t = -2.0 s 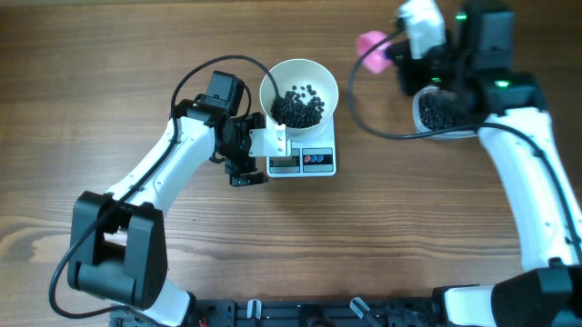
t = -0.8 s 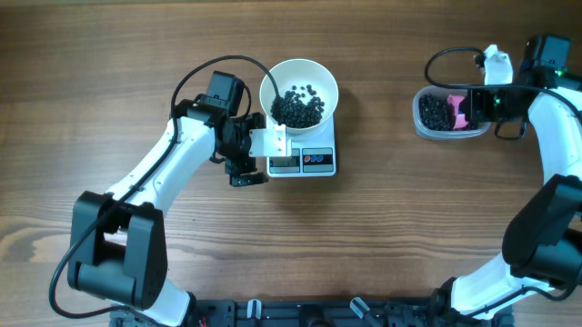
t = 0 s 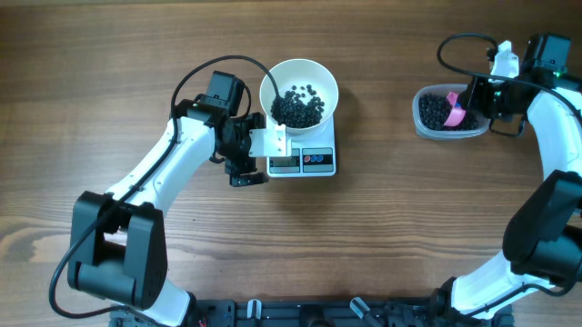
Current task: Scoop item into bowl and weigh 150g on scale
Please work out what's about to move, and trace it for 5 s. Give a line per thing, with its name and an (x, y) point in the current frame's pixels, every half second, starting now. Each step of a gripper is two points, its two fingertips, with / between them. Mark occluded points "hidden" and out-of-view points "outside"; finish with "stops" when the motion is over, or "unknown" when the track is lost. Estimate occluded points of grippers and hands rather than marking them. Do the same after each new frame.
pink scoop with blue handle: (457, 109) (452, 109) (449, 109) (450, 111) (455, 111) (468, 105) (452, 92) (387, 86) (321, 84) (307, 83) (299, 78)
robot's right gripper: (459, 99)/(459, 99) (450, 100)/(450, 100) (452, 98)/(453, 98) (449, 99)/(450, 100) (466, 108)/(467, 108) (490, 103)/(490, 103) (487, 91)/(487, 91) (407, 82)/(407, 82) (333, 78)/(333, 78) (324, 76)/(324, 76) (308, 78)/(308, 78)

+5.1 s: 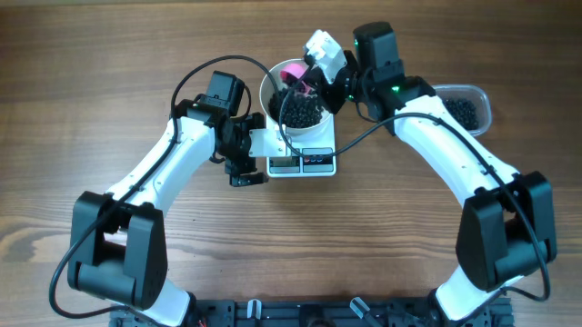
pink scoop with blue handle: (297, 77) (305, 70) (367, 76) (440, 96) (474, 111) (456, 112) (470, 105) (477, 96) (401, 87) (311, 81) (316, 74)
robot's right gripper: (306, 77)/(307, 77) (318, 78)/(319, 77) (362, 64)/(362, 64) (469, 92)/(470, 92) (483, 104)/(484, 104) (444, 104)/(445, 104) (470, 105)/(471, 105) (504, 97)/(504, 97) (416, 77)/(416, 77) (326, 72)/(326, 72) (319, 79)/(319, 79)

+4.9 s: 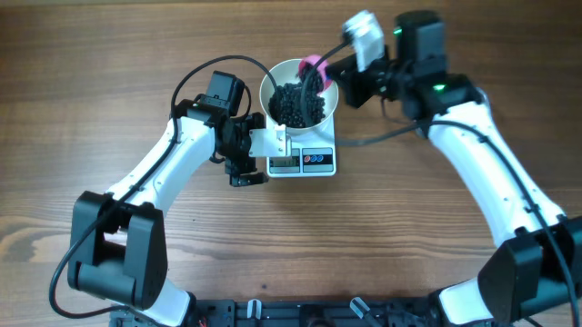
pink scoop with blue handle: (317, 73) (313, 78) (383, 92) (463, 115) (447, 115) (456, 114) (453, 114) (455, 112) (461, 109) (455, 104) (432, 96)
robot's right gripper: (326, 72)/(327, 72) (317, 78)/(317, 77) (465, 85)/(465, 85) (467, 108)/(467, 108) (449, 109)/(450, 109) (468, 111)/(468, 111) (472, 109)/(473, 110) (473, 108)/(473, 109) (493, 97)/(494, 98) (460, 99)/(461, 99) (457, 95)/(457, 94)

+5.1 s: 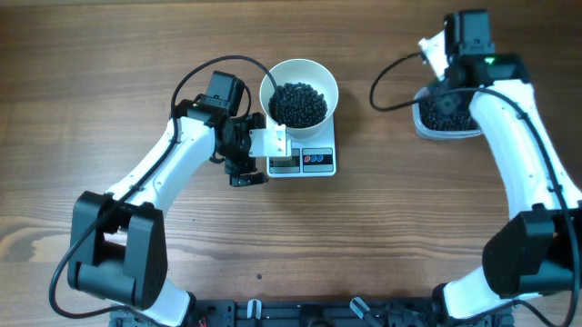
pink scoop with blue handle: (427, 94) (363, 40) (305, 76) (301, 94) (299, 104) (304, 89) (309, 76) (314, 75) (318, 71) (316, 68) (313, 67)
robot's right gripper: (459, 86)/(459, 86) (351, 34)/(351, 34) (311, 69)/(311, 68) (307, 76)/(308, 75) (307, 96)/(308, 96) (319, 74)/(319, 74) (325, 67)/(325, 67) (330, 66)/(331, 66) (330, 64)/(331, 64) (321, 65)/(321, 65) (330, 59)/(331, 58)

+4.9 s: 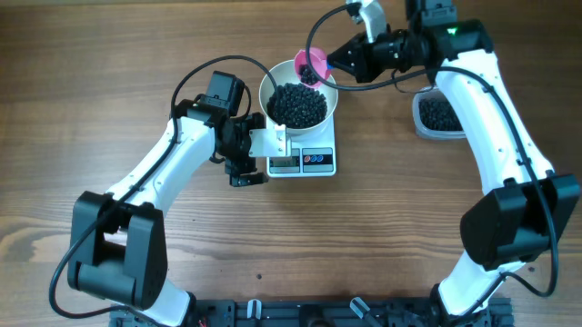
pink scoop with blue handle: (314, 66) (311, 72) (303, 76) (303, 79) (304, 87) (304, 96) (306, 97) (303, 102) (299, 107) (303, 91) (306, 76)
robot's right gripper: (330, 59)/(330, 59) (324, 64)/(324, 64) (316, 71)/(316, 71) (313, 71)/(313, 71) (314, 79)/(314, 79) (313, 92)/(313, 92) (319, 95)/(319, 94) (315, 96)/(315, 96) (308, 104)/(309, 103) (318, 83)/(318, 83) (326, 70)/(326, 70)

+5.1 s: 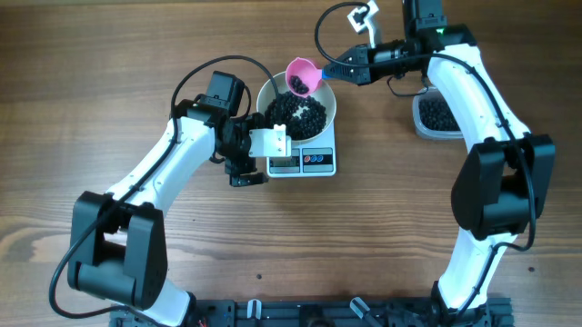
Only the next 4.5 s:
pink scoop with blue handle: (306, 76) (310, 73) (312, 69) (310, 74) (306, 89) (298, 94) (305, 88) (312, 82) (311, 77) (324, 60)
robot's right gripper: (326, 71)/(326, 71) (339, 76)/(339, 76) (329, 65)/(329, 65) (327, 73)/(327, 73) (321, 80)/(322, 79) (307, 91)/(308, 91) (311, 92)/(312, 92) (315, 88)/(315, 88) (330, 72)/(330, 72) (345, 61)/(345, 61)

